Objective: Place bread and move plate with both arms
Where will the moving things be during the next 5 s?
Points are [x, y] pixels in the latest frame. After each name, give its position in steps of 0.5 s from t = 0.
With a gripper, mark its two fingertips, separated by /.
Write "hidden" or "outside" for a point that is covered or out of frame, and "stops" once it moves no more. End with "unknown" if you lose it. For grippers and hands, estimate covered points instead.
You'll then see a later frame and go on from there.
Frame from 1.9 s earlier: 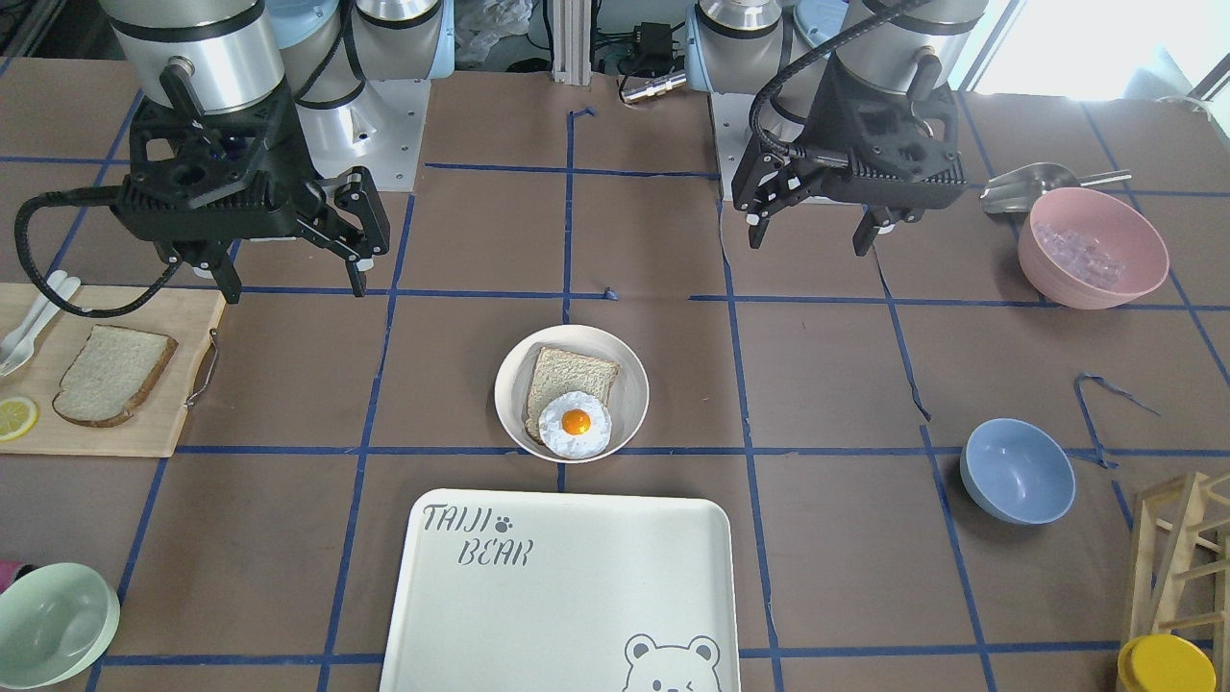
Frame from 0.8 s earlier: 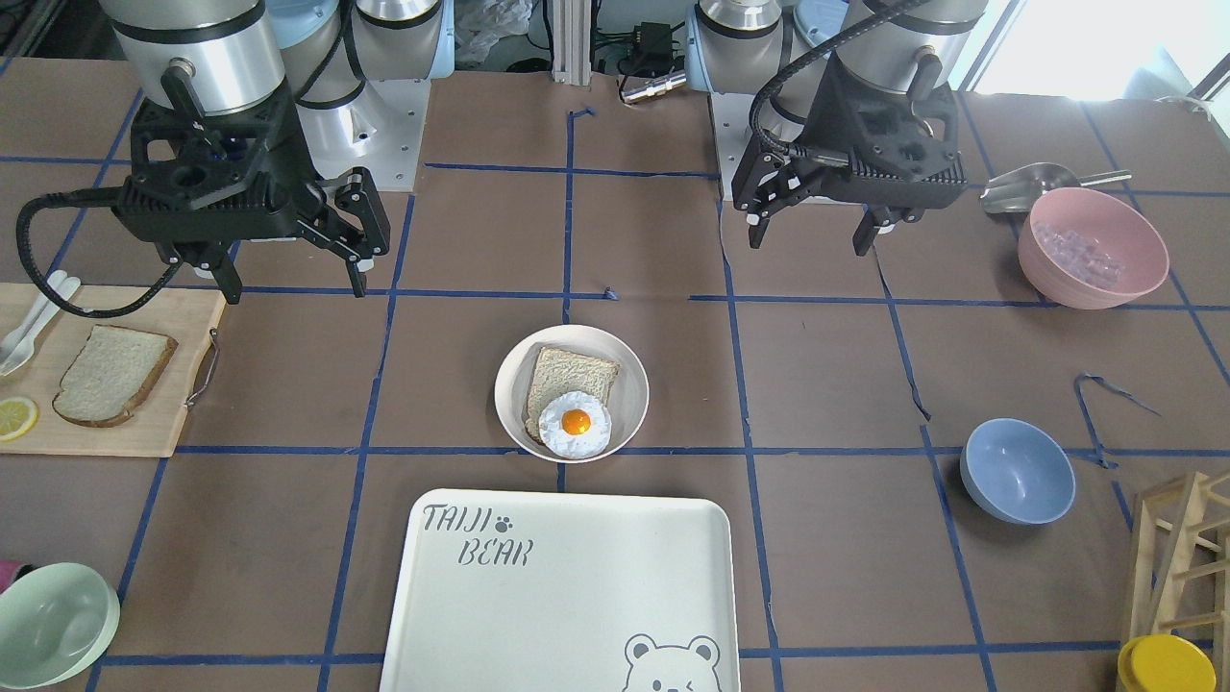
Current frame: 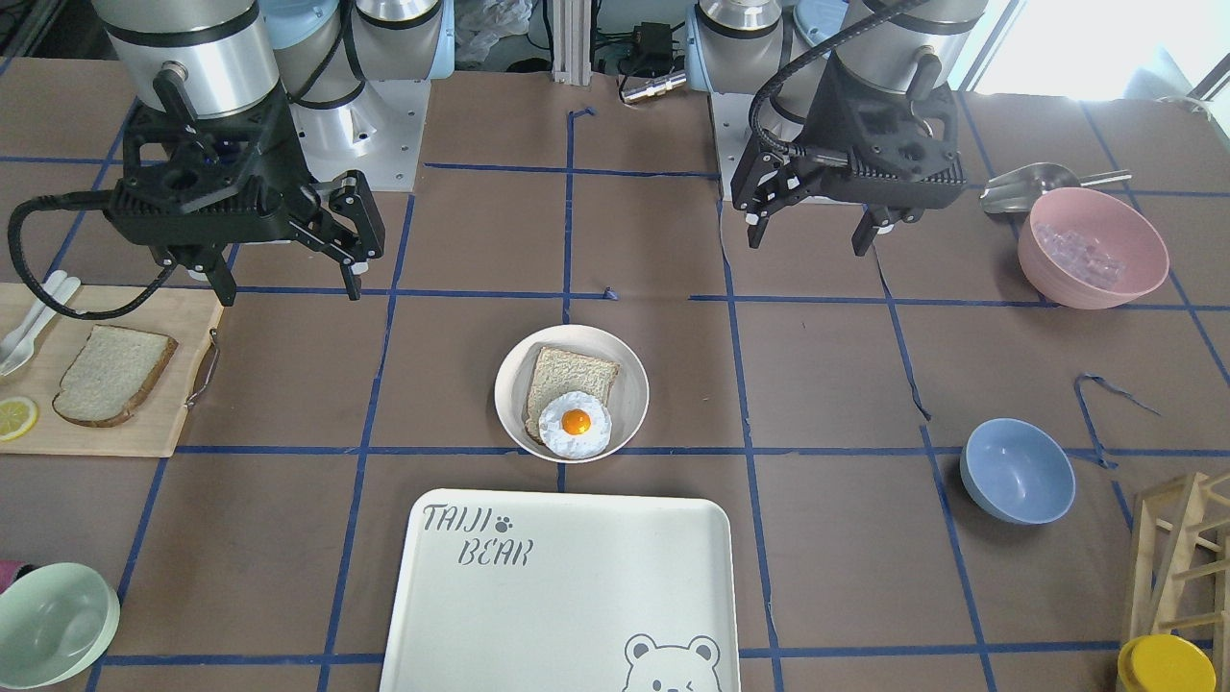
robot's right gripper: [346, 294]/[231, 298] [317, 301]/[202, 303] [316, 302]/[201, 304] [317, 303]/[203, 305] [235, 328]/[130, 321] [142, 372]/[55, 358] [157, 395]/[80, 382] [159, 393]/[83, 379] [173, 379]/[105, 365] [168, 376]/[110, 364] [156, 375]/[113, 366]

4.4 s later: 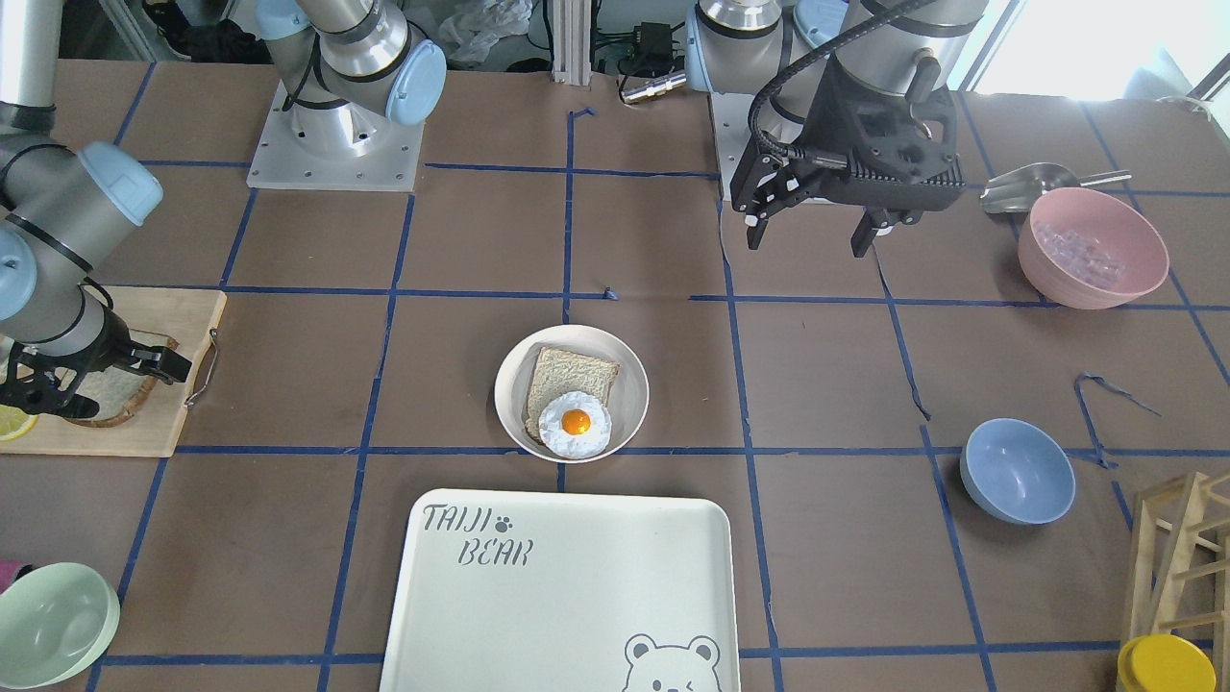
brown-crusted bread slice: [113, 375] [106, 372] [100, 369] [92, 364] [104, 354] [281, 372] [421, 380] [513, 376] [532, 378] stops
robot's right gripper: [171, 377]/[107, 363] [159, 375]/[113, 365] [130, 370]/[121, 368] [109, 358]/[99, 356] [111, 341]/[100, 339] [272, 352]/[262, 348] [481, 369]/[473, 364] [550, 359]/[543, 355] [541, 353]/[534, 349] [542, 360]/[534, 356] [544, 364]/[536, 360]

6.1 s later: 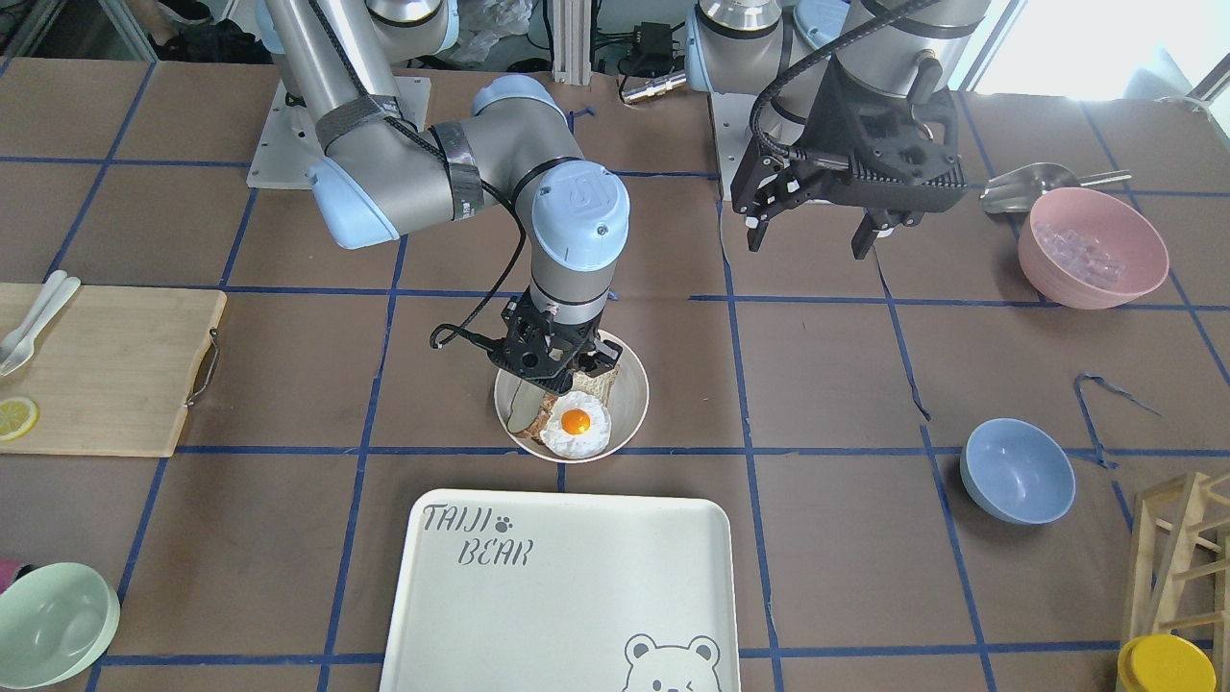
brown-crusted bread slice: [544, 398] [548, 400] [553, 403] [555, 401] [557, 399] [559, 396] [563, 394] [566, 398] [571, 414] [572, 498] [568, 583]
round white plate: [571, 392] [571, 392] [571, 392] [571, 392] [571, 392] [571, 392] [575, 392] [579, 397] [582, 413] [592, 500] [591, 584]
pale bread slice: [569, 392] [569, 392] [569, 392] [569, 392] [569, 392] [569, 392] [572, 392] [576, 397] [580, 413] [590, 498] [586, 582]
fried egg: [575, 425] [575, 425] [575, 425] [575, 425] [575, 425] [575, 425] [579, 425] [583, 430] [586, 445] [601, 537] [599, 625]
robot's left gripper: [850, 252]/[755, 245] [852, 251]/[757, 244] [851, 248]/[757, 241] [829, 273]/[742, 271] [751, 332]/[682, 339] [691, 357]/[633, 364] [668, 370]/[626, 375] [647, 375]/[644, 375] [657, 398]/[655, 398] [672, 469]/[670, 470] [669, 555]/[666, 555]
robot's right gripper: [571, 371]/[543, 358] [583, 383]/[541, 363] [588, 398]/[514, 376] [492, 390]/[406, 379] [403, 333]/[304, 334] [342, 296]/[236, 305] [325, 287]/[217, 294] stops

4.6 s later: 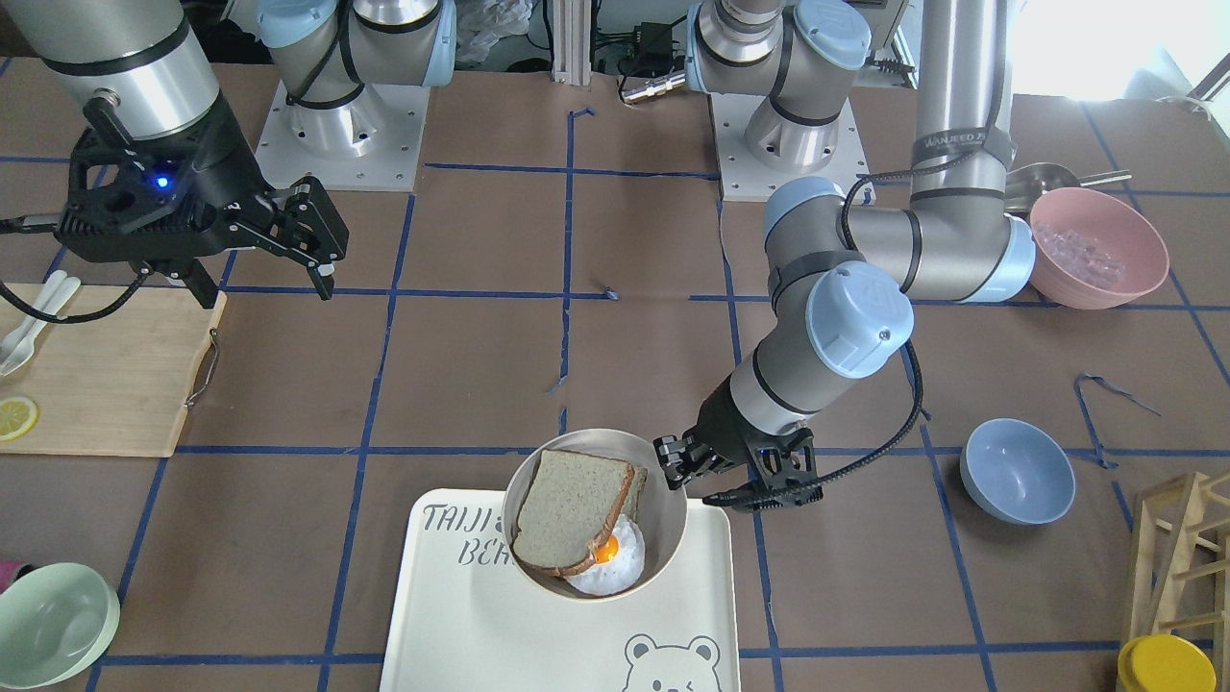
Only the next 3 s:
brown-crusted bread slice: [573, 511] [567, 596] [568, 608] stops
round white plate: [594, 513] [590, 596] stops
pale bread slice: [592, 511] [585, 594] [581, 604] stops
fried egg: [603, 552] [598, 638] [599, 648] stops
robot's left gripper: [673, 484]/[670, 484] [667, 561]/[665, 562] [663, 560]/[659, 561] [690, 523]/[648, 536] [731, 418]/[659, 437] [776, 272]/[696, 283] [831, 227]/[743, 224]

